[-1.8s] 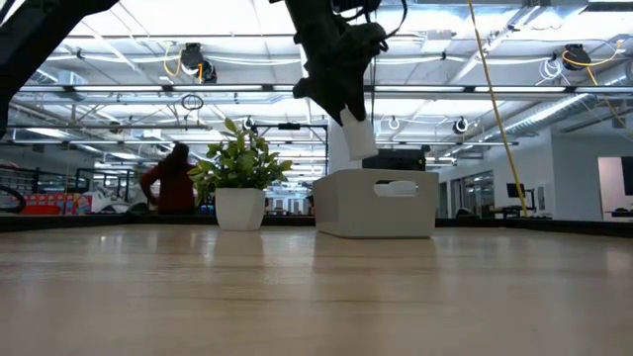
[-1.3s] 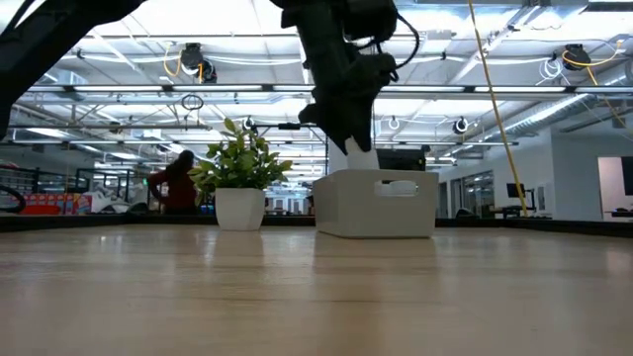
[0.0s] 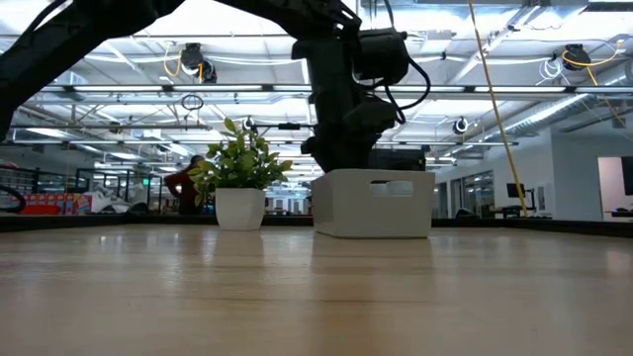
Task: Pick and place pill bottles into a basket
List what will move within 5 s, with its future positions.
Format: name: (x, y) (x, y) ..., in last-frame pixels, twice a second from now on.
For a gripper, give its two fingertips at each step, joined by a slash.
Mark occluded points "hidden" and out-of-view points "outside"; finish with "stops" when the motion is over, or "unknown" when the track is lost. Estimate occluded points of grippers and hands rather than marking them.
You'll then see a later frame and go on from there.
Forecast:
robot's left gripper: (348, 197)/(361, 195) (345, 199)/(365, 194) (344, 172)/(372, 161) (356, 73)/(382, 32) outside outside outside outside outside stops

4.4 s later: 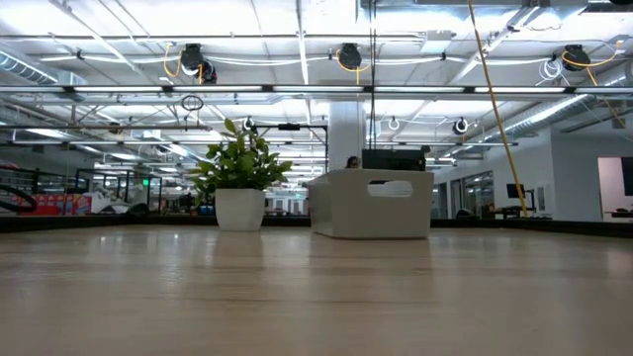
white pill bottle: hidden hidden hidden hidden hidden hidden (408, 35) (386, 60) (375, 98) (372, 129) (369, 160)
robot's right gripper: outside outside outside outside outside outside/(620, 2) outside/(417, 17) (384, 34)/(396, 48) (370, 76)/(381, 88) (368, 100)/(379, 109) (369, 135)/(379, 141)

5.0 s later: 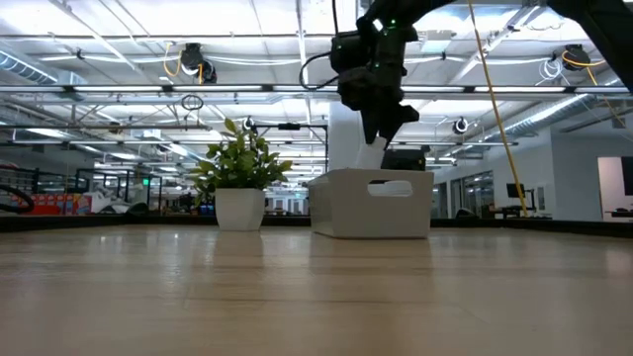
robot's right gripper: (369, 135)/(379, 141) (365, 159)/(375, 164) (370, 183)/(379, 187) (365, 183)/(374, 187) (367, 187)/(377, 192) (366, 186)/(376, 192) (364, 180)/(373, 186) (364, 176)/(378, 184) (351, 112)/(368, 127) outside outside

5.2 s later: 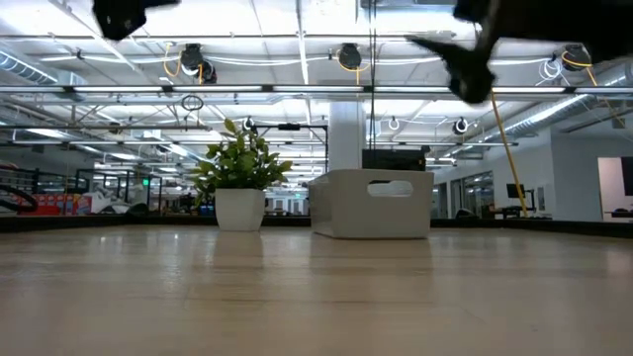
robot's left gripper: outside (178, 48)/(144, 1) (156, 120)/(124, 88) (154, 65)/(114, 34) (140, 69)/(99, 38) (139, 54)/(99, 27) (139, 47)/(99, 17) stops
robot's right gripper: outside/(398, 5) (445, 17)/(421, 70) (475, 77)/(454, 121) (470, 52)/(450, 88) (483, 57)/(463, 91) (491, 75)/(477, 102) (488, 68)/(479, 93) stops

